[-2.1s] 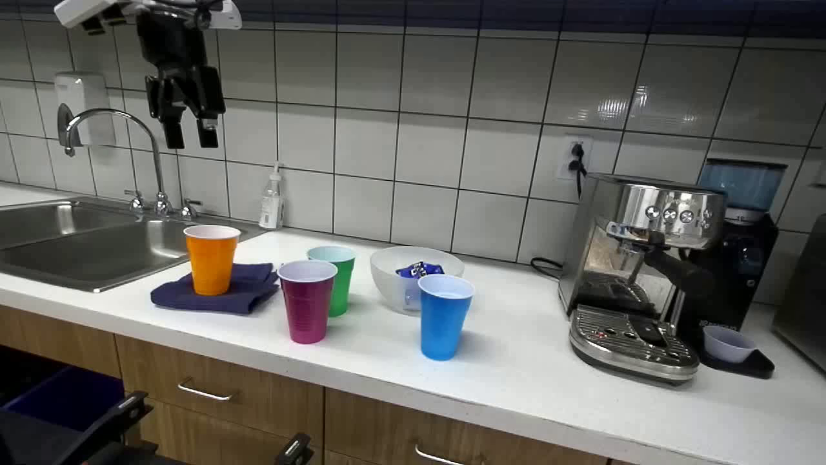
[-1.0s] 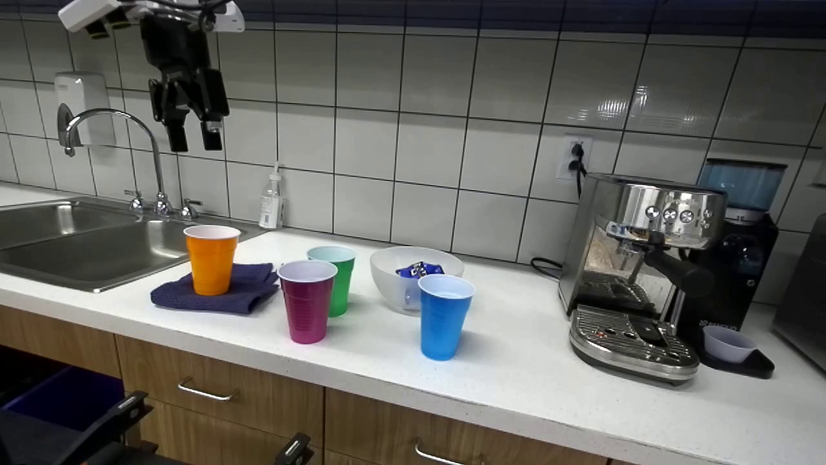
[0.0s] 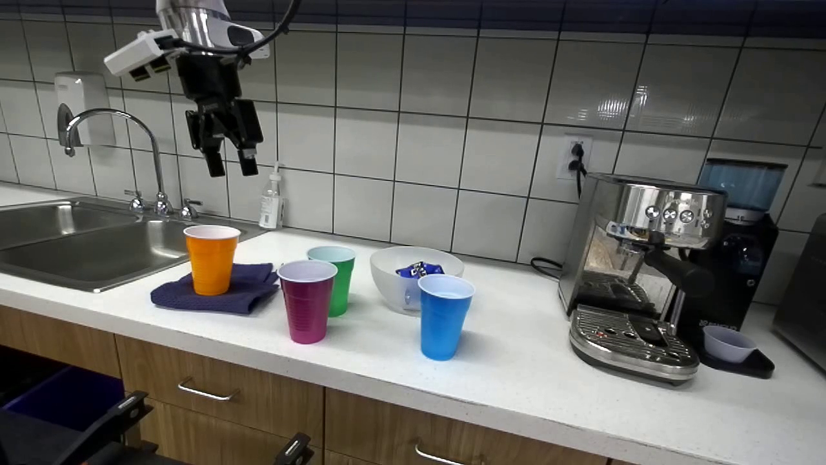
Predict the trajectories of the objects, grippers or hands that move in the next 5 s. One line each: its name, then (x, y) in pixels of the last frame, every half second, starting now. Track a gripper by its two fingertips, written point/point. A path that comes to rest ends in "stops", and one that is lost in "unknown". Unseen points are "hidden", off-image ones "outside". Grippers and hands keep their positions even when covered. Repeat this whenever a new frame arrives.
gripper: (252, 174)/(218, 176) (274, 191)/(240, 193) (286, 204)/(253, 204) (292, 205)/(259, 204) (298, 212)/(265, 211) (310, 229)/(277, 227) (319, 239)/(287, 235) (323, 252)/(293, 246) (321, 262)/(300, 257) (315, 262)/(312, 262) (318, 261)/(317, 261)

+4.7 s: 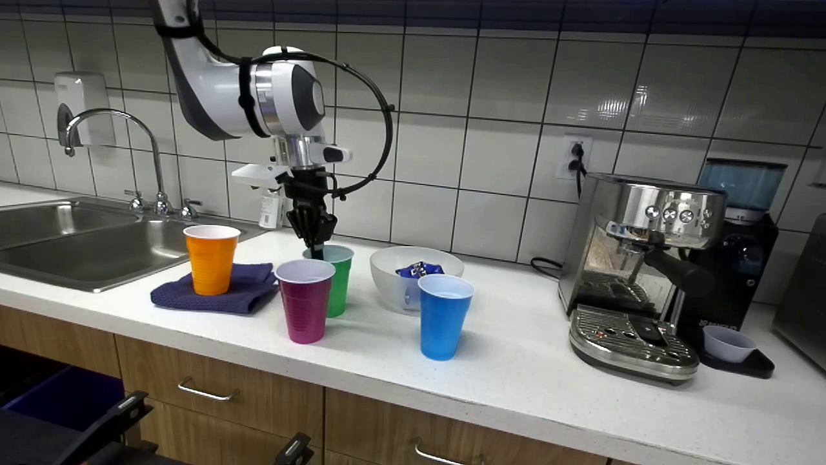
green plastic cup: (328, 279) (330, 278) (335, 274) (337, 268) (335, 257) (333, 240) (327, 226) (321, 212) (314, 204) (308, 213) (302, 222)
gripper: (317, 261)/(316, 261) (319, 260)/(318, 260) (324, 258)/(323, 257) (326, 253)/(325, 252) (326, 242)/(325, 242) (325, 223)/(323, 223) (322, 202)/(320, 202) (316, 189)/(315, 189) (302, 183)/(301, 183) (294, 191)/(292, 191) (291, 200)/(290, 200)

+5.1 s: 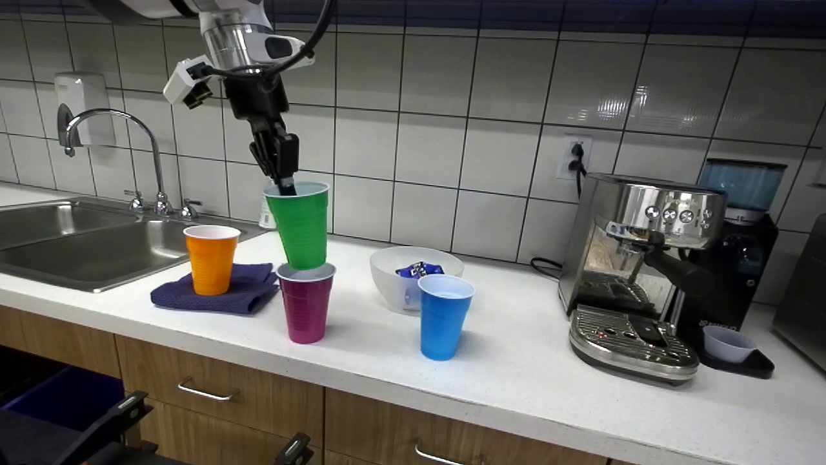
green plastic cup: (301, 223) (300, 228) (299, 233) (298, 238) (296, 244) (295, 249) (297, 254) (302, 259) (304, 280) (306, 294) (306, 294)
gripper: (291, 201)/(289, 201) (292, 207)/(290, 206) (291, 210)/(290, 210) (289, 214)/(287, 214) (287, 219)/(286, 219) (286, 226)/(285, 226) (287, 234)/(286, 234) (294, 238)/(292, 238) (301, 239)/(288, 236) (305, 227)/(282, 223) (294, 219)/(271, 215)

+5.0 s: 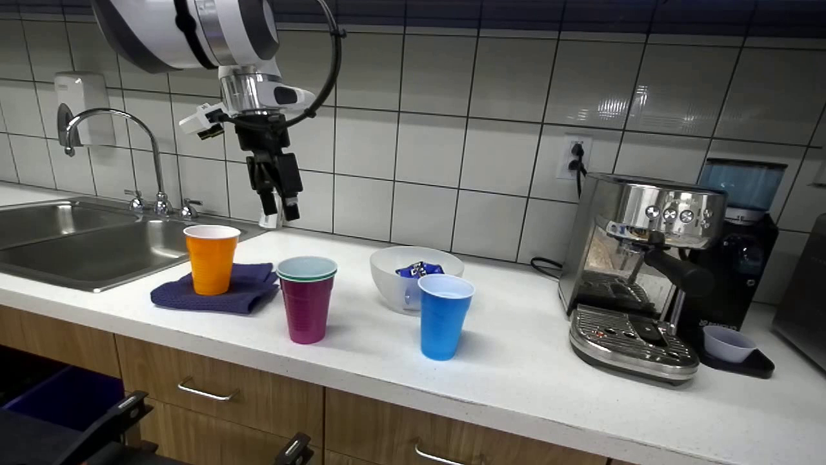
orange plastic cup: (212, 258) (212, 258) (212, 258) (212, 258) (212, 258) (212, 258) (213, 257) (216, 254) (219, 244) (229, 221) (237, 208)
gripper: (294, 219)/(271, 215) (272, 217)/(249, 210) (263, 219)/(238, 212) (251, 228)/(226, 220) (246, 238)/(221, 229) (243, 248)/(218, 238) (238, 255)/(222, 249) (232, 253)/(230, 253) (234, 242)/(234, 242) (244, 218)/(243, 218) (251, 205)/(250, 204)

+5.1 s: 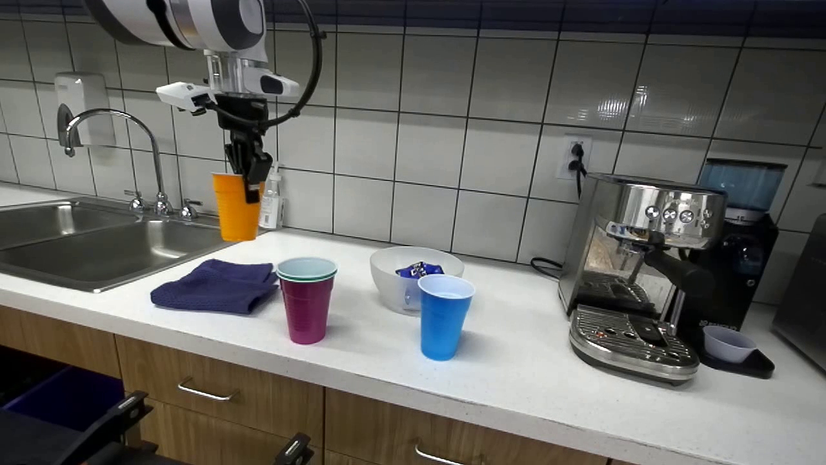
orange plastic cup: (239, 205) (258, 205) (277, 214) (293, 222) (297, 223) (298, 218) (299, 213) (298, 220) (303, 221) (309, 226) (310, 230)
gripper: (253, 202)/(252, 202) (270, 199)/(270, 199) (290, 210)/(289, 209) (305, 217)/(305, 217) (308, 218)/(308, 217) (309, 214)/(308, 214) (310, 209)/(310, 209) (307, 215)/(307, 214) (312, 216)/(312, 215) (319, 219)/(319, 219) (321, 222)/(320, 221)

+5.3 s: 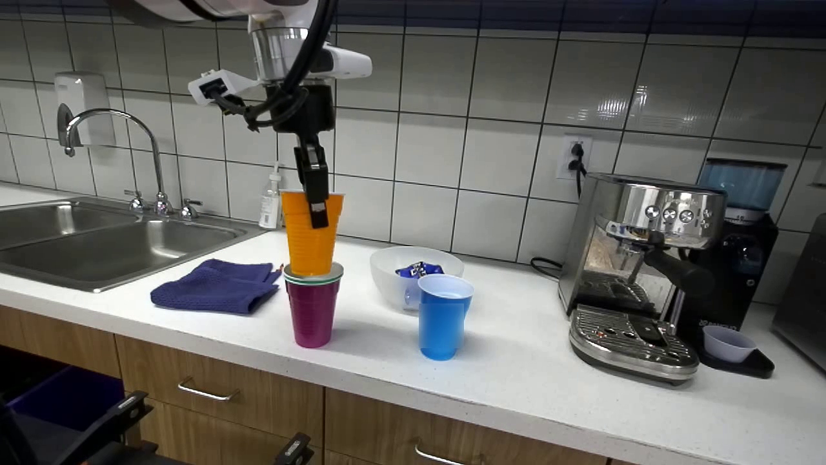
orange plastic cup: (311, 232) (310, 240) (310, 247) (310, 255) (312, 260) (313, 263) (313, 265) (313, 270) (312, 277) (312, 284) (311, 291)
gripper: (321, 226)/(320, 226) (320, 235)/(320, 235) (319, 244)/(318, 244) (318, 254)/(318, 253) (320, 259)/(320, 259) (324, 259)/(323, 259) (323, 263)/(323, 262) (322, 267)/(322, 267) (319, 273)/(319, 273) (321, 274)/(317, 268) (326, 269)/(316, 250)

